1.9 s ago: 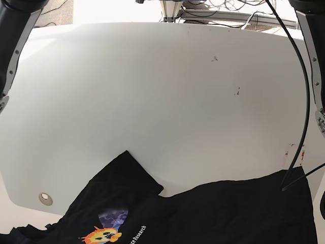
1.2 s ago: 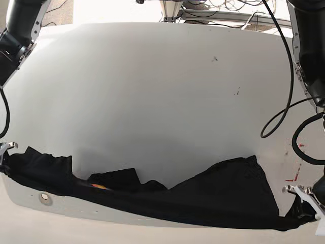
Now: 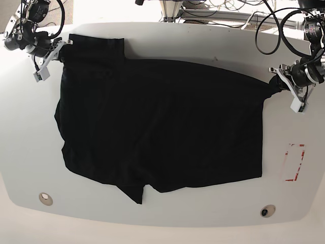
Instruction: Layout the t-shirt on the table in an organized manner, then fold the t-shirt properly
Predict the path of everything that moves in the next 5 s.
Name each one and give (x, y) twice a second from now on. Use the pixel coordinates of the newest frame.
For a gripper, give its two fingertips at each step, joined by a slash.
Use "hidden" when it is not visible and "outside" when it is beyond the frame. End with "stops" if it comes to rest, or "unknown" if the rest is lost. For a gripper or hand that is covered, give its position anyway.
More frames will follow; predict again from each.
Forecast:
black t-shirt: (155, 120) (155, 130) (156, 157) (161, 186) (165, 215) (163, 205) (156, 160) (151, 126) (154, 115) (155, 112) (159, 118)
robot's left gripper: (272, 93)/(271, 93) (276, 134)/(276, 134) (287, 189)/(287, 189) outside outside outside (276, 169)/(275, 169) (268, 101)/(268, 101) (274, 79)/(274, 79) (277, 74)/(276, 74) (290, 99)/(290, 99)
robot's right gripper: (68, 61)/(68, 61) (63, 89)/(62, 89) (48, 130)/(48, 130) (32, 193)/(31, 193) outside (0, 198)/outside (36, 111)/(36, 111) (66, 70)/(65, 70) (66, 54)/(66, 54) (67, 49)/(67, 49) (72, 61)/(71, 62)

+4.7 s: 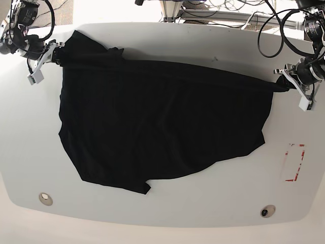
black t-shirt: (155, 115) (162, 121) (170, 127) (170, 120) (170, 112) (163, 101) (164, 128) (160, 172) (152, 224) (162, 197) (150, 142)
robot's left gripper: (280, 92)/(280, 92) (312, 112)/(312, 112) (315, 136)/(315, 136) (299, 133)/(299, 133) (280, 90)/(280, 89) (274, 65)/(274, 65) (286, 158)/(285, 158) outside outside (297, 199)/(296, 198) (281, 117)/(281, 117)
robot's right gripper: (65, 61)/(65, 61) (75, 62)/(74, 62) (81, 78)/(80, 78) (75, 82)/(74, 82) (82, 60)/(82, 61) (67, 48)/(67, 48) (62, 101)/(62, 102) (32, 207)/(32, 207) (4, 233)/(3, 233) (31, 154)/(31, 154) (58, 101)/(58, 101)

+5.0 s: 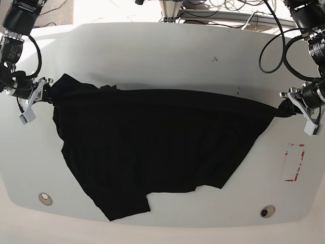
black t-shirt: (150, 142) (157, 129) (165, 116) (168, 116) (167, 125) (165, 129) stops
robot's left gripper: (281, 117)/(281, 117) (287, 92)/(286, 92) (295, 73)/(295, 73) (296, 83)/(296, 83) (293, 113)/(293, 113) (287, 114)/(286, 114) (280, 109)/(279, 109) (293, 117)/(274, 117) (323, 129)/(304, 132) outside outside
robot's right gripper: (58, 101)/(58, 101) (73, 66)/(72, 66) (81, 46)/(80, 46) (82, 53)/(81, 53) (80, 75)/(80, 75) (74, 88)/(73, 88) (74, 97)/(65, 99) (79, 95)/(59, 101) (81, 85)/(59, 92) (86, 73)/(64, 78) (93, 69)/(74, 71)

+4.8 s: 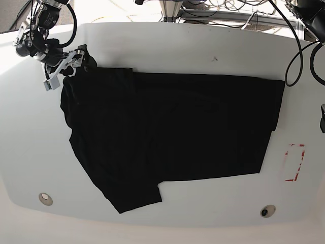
robot's left gripper: outside outside/(324, 131) outside/(324, 132) outside/(320, 132) outside/(320, 130) outside/(319, 128) outside/(318, 127) outside/(319, 129) outside/(315, 129) stops
robot's right gripper: (92, 72)/(72, 75) (92, 73)/(74, 73) (91, 71)/(86, 71) (87, 75)/(87, 75) (92, 96)/(92, 96) (98, 119)/(94, 119) (87, 128)/(69, 130) (90, 99)/(70, 103) (112, 94)/(92, 98) (129, 108)/(112, 109) (120, 142)/(103, 144)

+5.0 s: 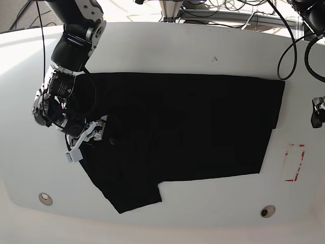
black t-shirt: (166, 131) (166, 131) (166, 131) (166, 131) (165, 131) (164, 131) (164, 131) (164, 131) (165, 130) (164, 123) (157, 99)
robot's left gripper: outside/(316, 131) outside/(316, 132) outside/(310, 127) outside/(310, 127) outside/(307, 120) (301, 108)/(282, 108) (285, 101)/(265, 99) (281, 95)/(261, 94) (273, 95)/(270, 95) (270, 80)/(268, 80) (269, 62)/(267, 61)
robot's right gripper: (120, 142)/(103, 144) (86, 113)/(66, 117) (74, 96)/(51, 102) (78, 90)/(57, 92) (71, 93)/(66, 93) (70, 93)/(67, 93) (72, 93)/(70, 93) (72, 93)/(70, 93) (72, 93)/(70, 93) (70, 86)/(69, 86) (61, 57)/(60, 57)

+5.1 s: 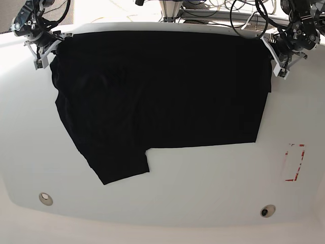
black t-shirt: (156, 95) (157, 92) (158, 91) (158, 92) (159, 93) (160, 93) (160, 93) stops
robot's left gripper: (268, 58)/(267, 58) (271, 55)/(265, 52) (294, 68)/(274, 60) (300, 128)/(279, 123) (265, 146)/(244, 141) (253, 134)/(234, 130) (258, 133)/(239, 129) (256, 132)/(250, 131) (262, 131)/(257, 130) (282, 132)/(279, 132) (290, 131)/(287, 131)

